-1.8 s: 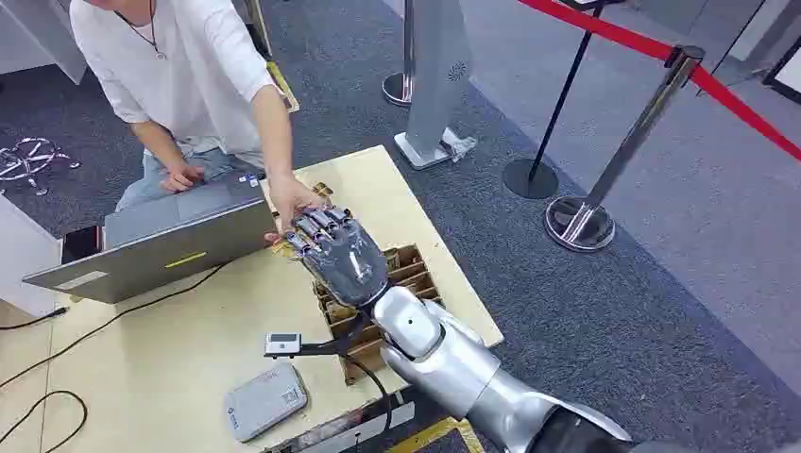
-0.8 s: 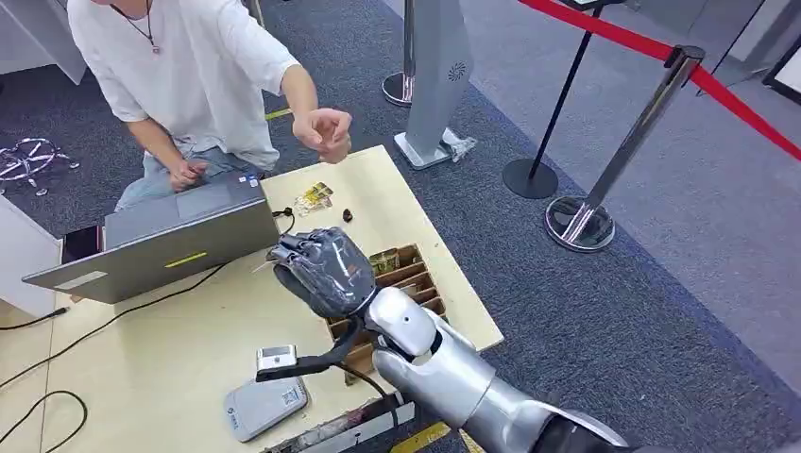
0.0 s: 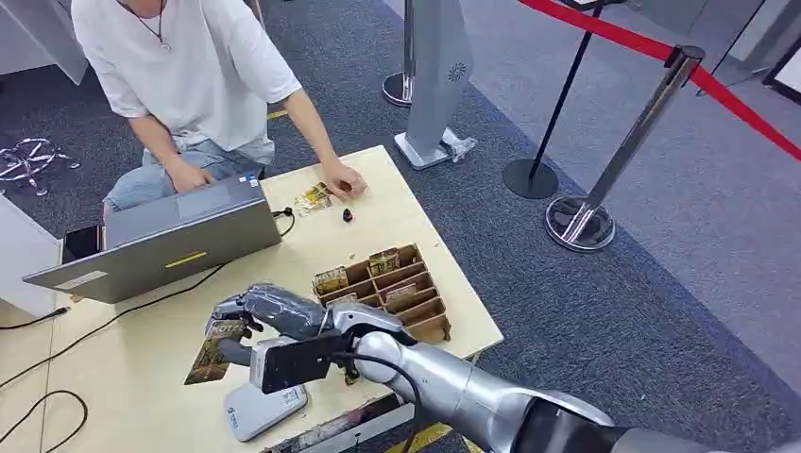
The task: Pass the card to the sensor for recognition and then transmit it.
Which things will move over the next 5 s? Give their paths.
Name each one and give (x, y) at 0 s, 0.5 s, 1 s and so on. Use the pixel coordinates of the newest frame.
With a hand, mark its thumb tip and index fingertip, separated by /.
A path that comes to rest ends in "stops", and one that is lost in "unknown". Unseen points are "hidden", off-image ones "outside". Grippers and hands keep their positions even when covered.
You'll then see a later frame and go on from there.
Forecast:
gold printed card: (214, 353) (220, 369) (232, 382) (244, 390) (254, 389) (257, 389) (260, 392) (264, 397) (267, 402) (245, 380) (245, 316)
small black cap: (347, 215) (347, 215) (340, 229) (315, 272) hidden hidden (303, 258) hidden hidden hidden hidden
robot hand: (222, 345)/(209, 330) (230, 357)/(217, 339) (238, 367)/(224, 352) (248, 376)/(232, 363) (255, 377)/(239, 363) (257, 380)/(240, 364) (258, 385)/(239, 368) (260, 388)/(243, 370) (264, 393)/(247, 378) (243, 375)/(230, 356) (247, 317)/(238, 299)
human hand on the left: (214, 180)/(204, 190) (205, 184)/(196, 194) (207, 185)/(199, 195) (211, 184)/(204, 194) (216, 182)/(210, 192) (220, 180)/(213, 191) (221, 179)/(214, 190) (224, 179)/(215, 189) (225, 178)/(215, 188) (215, 180)/(204, 190) (197, 186)/(187, 196)
human hand on the right: (342, 195)/(352, 194) (338, 198)/(349, 199) (353, 207)/(366, 206) (329, 240)/(340, 247) (300, 282)/(308, 293) (295, 280)/(305, 287) (314, 243)/(325, 245) (358, 190)/(369, 188) (309, 159)/(322, 158) outside outside

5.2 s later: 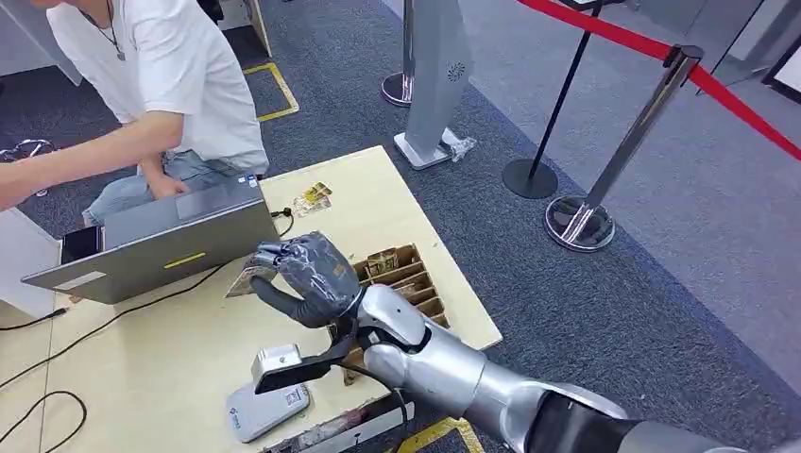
gold printed card: (250, 279) (280, 245) (285, 211) (287, 200) hidden (347, 169) (349, 170) (350, 171) stops
robot hand: (255, 283)/(248, 267) (284, 253)/(279, 239) (300, 225)/(293, 212) (303, 228)/(285, 199) (299, 255)/(270, 195) (298, 286)/(267, 209) (314, 305)/(267, 222) (341, 315)/(287, 229) (357, 322)/(302, 235) (339, 311)/(281, 222) (332, 311)/(272, 221)
human hand on the left: (189, 189)/(179, 199) (176, 191)/(166, 203) (206, 182)/(195, 192) (214, 180)/(202, 190) (212, 181)/(201, 191) (221, 177)/(209, 187) (218, 177)/(206, 187) (201, 183)/(190, 191) (191, 186)/(179, 194) (193, 185)/(182, 194) (187, 187)/(174, 195)
human hand on the right: outside (253, 153)/(219, 181) (286, 187)/(270, 207) (297, 197)/(295, 209) (309, 186)/(318, 193) (332, 174)/(341, 181) (344, 171)/(353, 178) (345, 173)/(353, 178) (345, 173)/(355, 176) stops

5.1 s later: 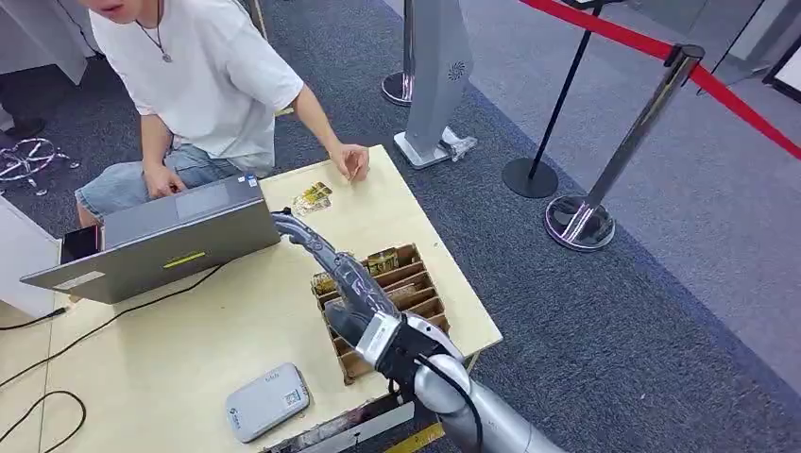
robot hand: (332, 312)/(272, 222) (344, 320)/(286, 229) (344, 328)/(294, 236) (336, 331)/(293, 239) (329, 335)/(292, 243) (320, 340)/(294, 250) (312, 346)/(297, 261) (323, 351)/(315, 263) (342, 363)/(336, 274) (351, 361)/(342, 274) (374, 350)/(353, 275)
human hand on the left: (185, 188)/(171, 195) (190, 186)/(178, 194) (198, 184)/(187, 193) (205, 182)/(194, 191) (212, 180)/(201, 189) stops

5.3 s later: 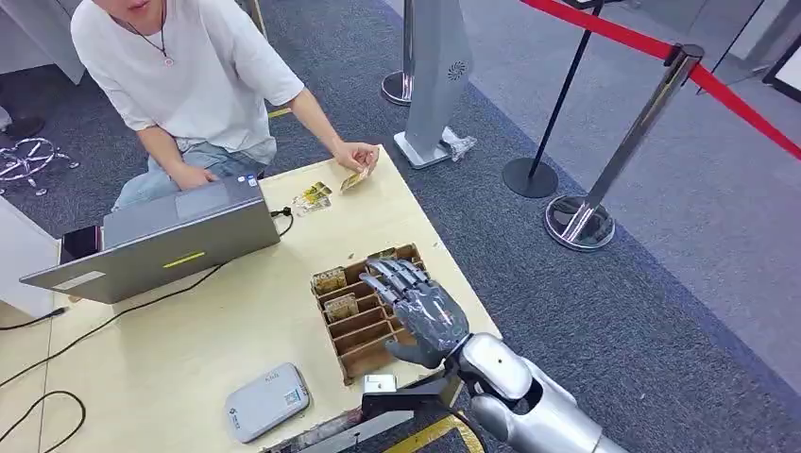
gold printed card: (357, 178) (356, 178) (355, 178) (355, 178) (355, 178) (357, 176) (357, 176) (357, 176) (357, 171) (357, 163) (357, 154)
gold printed card: hidden (400, 297) (400, 297) (400, 297) (400, 297) (400, 297) (400, 297) (400, 297) (395, 283) (389, 262) (383, 240)
robot hand: (388, 343)/(360, 275) (399, 337)/(368, 271) (411, 327)/(380, 262) (418, 322)/(389, 259) (417, 317)/(389, 259) (416, 312)/(397, 269) (415, 312)/(399, 275) (408, 309)/(394, 281) (398, 294)/(385, 272) (387, 271)/(378, 253) (376, 247)/(371, 234)
human hand on the right: (359, 170)/(370, 166) (359, 170)/(370, 166) (359, 170)/(370, 166) (359, 170)/(370, 166) (359, 170)/(370, 166) (359, 170)/(372, 166) (359, 170)/(372, 166) (359, 170)/(372, 166) (362, 166)/(370, 165) (367, 159)/(366, 163) (372, 152)/(362, 161)

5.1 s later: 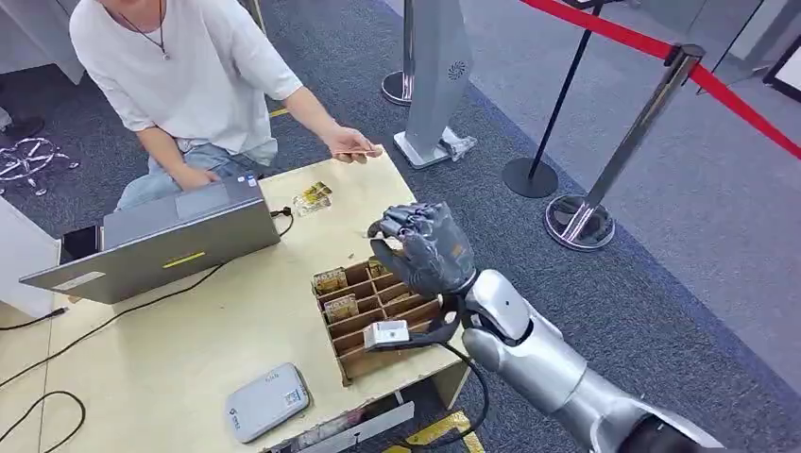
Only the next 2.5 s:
gold printed card: (382, 235) hidden hidden hidden hidden (350, 163)
robot hand: (374, 243)/(369, 230) (339, 247)/(327, 213) (304, 252)/(285, 196) (280, 259)/(254, 185) (300, 279)/(267, 198) (313, 290)/(274, 205)
human hand on the left: (219, 178)/(208, 186) (218, 174)/(207, 185) (217, 171)/(207, 183) (215, 169)/(205, 184) (207, 178)/(199, 195) (203, 183)/(195, 201)
human hand on the right: (373, 150)/(362, 160) (354, 164)/(351, 172) (335, 179)/(340, 184) (323, 188)/(335, 191) (338, 179)/(349, 176) (347, 173)/(358, 168)

